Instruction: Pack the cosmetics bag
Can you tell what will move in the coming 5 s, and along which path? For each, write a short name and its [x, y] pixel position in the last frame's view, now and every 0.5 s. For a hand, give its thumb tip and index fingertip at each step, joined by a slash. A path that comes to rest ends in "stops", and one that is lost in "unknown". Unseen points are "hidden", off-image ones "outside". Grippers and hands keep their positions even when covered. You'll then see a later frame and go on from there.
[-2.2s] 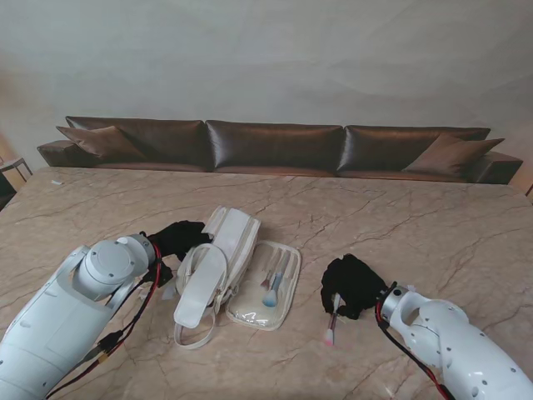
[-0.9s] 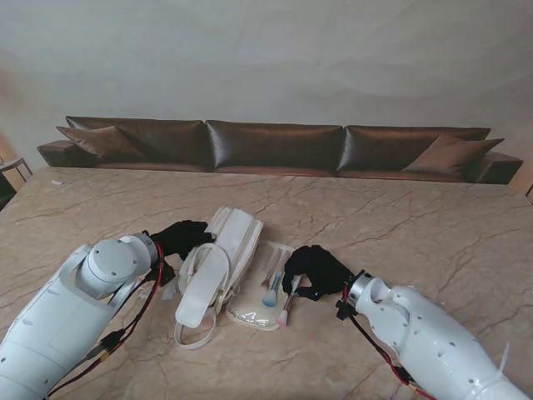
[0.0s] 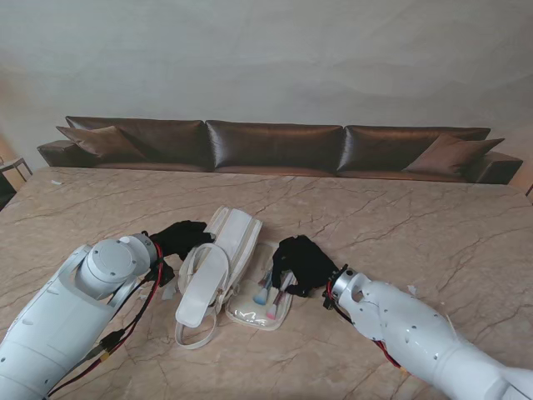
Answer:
pink makeup brush: [281, 292] [275, 296] [272, 301] [272, 299] [274, 295] [275, 291] [283, 281] stops
right hand: [286, 288]/[276, 286] [280, 293]/[271, 291] [277, 296]/[268, 294] [278, 294]/[270, 293] [280, 291]/[271, 290] [281, 288]/[272, 287] [288, 278]/[280, 277] [296, 272]/[284, 266] [303, 268]/[289, 255] [301, 261]/[290, 242] [292, 253]/[286, 234]

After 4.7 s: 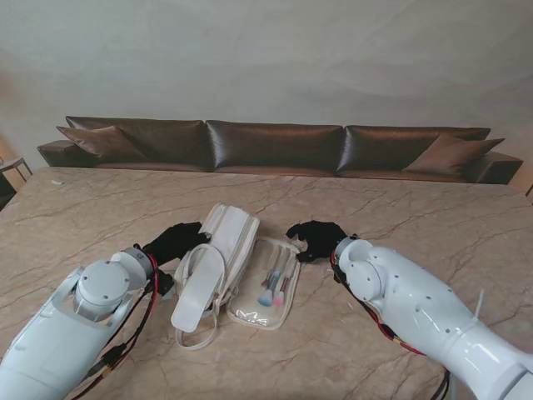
pink makeup brush: [285, 280] [284, 281] [282, 285] [280, 287] [280, 292] [281, 292] [276, 283] [264, 280] [259, 268] [254, 260] [256, 258]
blue makeup brush: [273, 280] [273, 281] [271, 285] [269, 287] [269, 291] [270, 291] [266, 284] [256, 282] hidden hidden hidden
left hand: [209, 237]/[204, 225] [210, 235]/[204, 224] [212, 234]/[206, 224] [215, 233]/[210, 223] [219, 233]/[213, 223] [224, 232]/[218, 223] [234, 233]/[228, 223] [242, 236]/[238, 224] [243, 234]/[241, 222] [238, 257]/[244, 224] [242, 276]/[249, 231]
right hand: [297, 257]/[288, 236] [288, 251]/[284, 234] [283, 249]/[281, 236] [281, 250]/[285, 239] [289, 254]/[293, 258] [299, 267]/[294, 290] [292, 284]/[281, 297] [284, 286]/[269, 300] [277, 283]/[255, 290] [267, 279]/[246, 285] [263, 279]/[241, 284]

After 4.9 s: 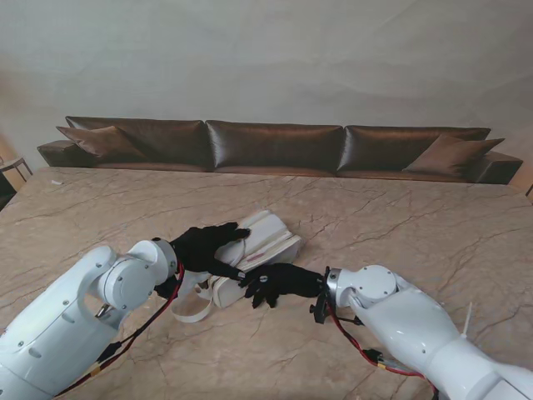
left hand: [242, 276]/[249, 232] [240, 277]/[251, 229] [237, 277]/[252, 224] [231, 268]/[239, 225] [227, 264]/[232, 231] stops
right hand: [263, 278]/[242, 283] [263, 280]/[241, 285] [266, 282]/[244, 286] [291, 273]/[274, 276] [310, 263]/[298, 261] [309, 255]/[295, 244] [301, 248]/[285, 234] [297, 253]/[285, 238] [299, 265]/[291, 251] [303, 273]/[297, 263] [306, 275]/[299, 266]

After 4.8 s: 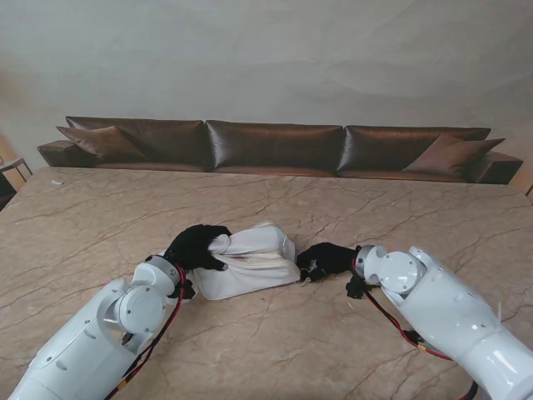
white cosmetics bag: [240, 262] [240, 260] [240, 259] [241, 259] [241, 259] [243, 261] [246, 263] [247, 265] [255, 269] [262, 272] [263, 275]
pink makeup brush: [252, 258] [252, 255] [252, 252] [252, 252] [252, 252] [254, 254] [258, 258] [259, 260] [268, 262] [276, 264] [277, 264]
left hand: [227, 267]/[232, 234] [227, 265]/[231, 232] [227, 264]/[230, 231] [228, 264]/[231, 231] [228, 264]/[232, 231] [229, 266]/[235, 233] [234, 270]/[245, 238] [236, 273]/[243, 239] [249, 277]/[252, 243] [260, 280]/[259, 247] [263, 283]/[262, 250]
right hand: [306, 277]/[298, 267] [306, 272]/[300, 266] [306, 268]/[301, 265] [312, 261]/[306, 258] [317, 254]/[311, 252] [313, 246]/[307, 244] [294, 231]/[288, 228] [282, 228]/[278, 225] [284, 234]/[278, 227] [282, 241]/[274, 230] [273, 252]/[258, 235]

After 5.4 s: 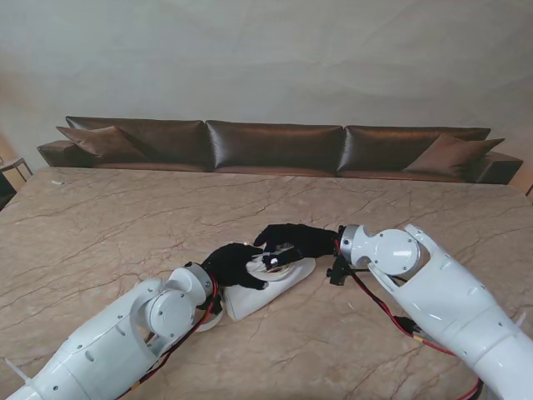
white cosmetics bag: [263, 276] [263, 277] [263, 277] [264, 276] [264, 276] [264, 277] [265, 280] [265, 283] [259, 284] stops
left hand: [266, 285]/[264, 252] [266, 286]/[268, 254] [266, 286]/[267, 253] [266, 287]/[263, 252] [264, 286]/[261, 252] [264, 287]/[261, 252] [264, 290]/[264, 256] [264, 289]/[265, 257] [257, 269]/[257, 238] [268, 270]/[269, 228] [277, 268]/[281, 248]
right hand: [268, 262]/[256, 243] [273, 267]/[258, 241] [269, 271]/[249, 246] [285, 266]/[275, 250] [304, 262]/[292, 237] [311, 281]/[287, 227] [299, 282]/[272, 229] [297, 279]/[278, 244] [291, 280]/[280, 246] stops

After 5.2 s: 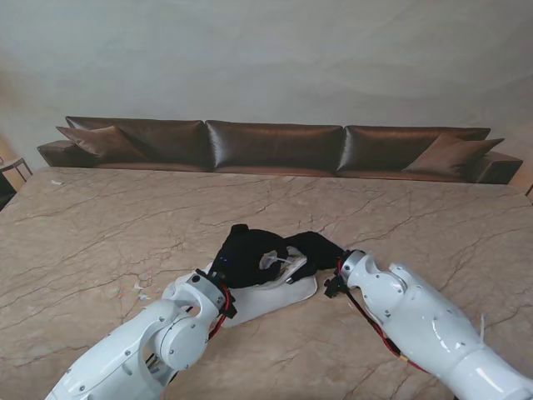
white cosmetics bag: [256, 285] [256, 285] [255, 284] [255, 283] [253, 281] [251, 277] [255, 277] [257, 277] [257, 276] [255, 275] [252, 270]
left hand: [281, 267]/[286, 256] [277, 282]/[284, 265] [251, 276]/[260, 257] [223, 273]/[230, 256] [198, 276]/[199, 267] [186, 283]/[187, 275] [193, 293]/[193, 284] [200, 296]/[201, 287] [207, 298]/[208, 288] [212, 299]/[212, 290] [203, 295]/[204, 287]
right hand: [289, 281]/[279, 246] [288, 280]/[279, 246] [288, 279]/[280, 245] [289, 278]/[282, 244] [289, 277]/[284, 242] [288, 278]/[287, 242] [293, 279]/[287, 241] [287, 279]/[271, 232] [262, 276]/[243, 226] [242, 275]/[224, 243] [242, 267]/[232, 238]

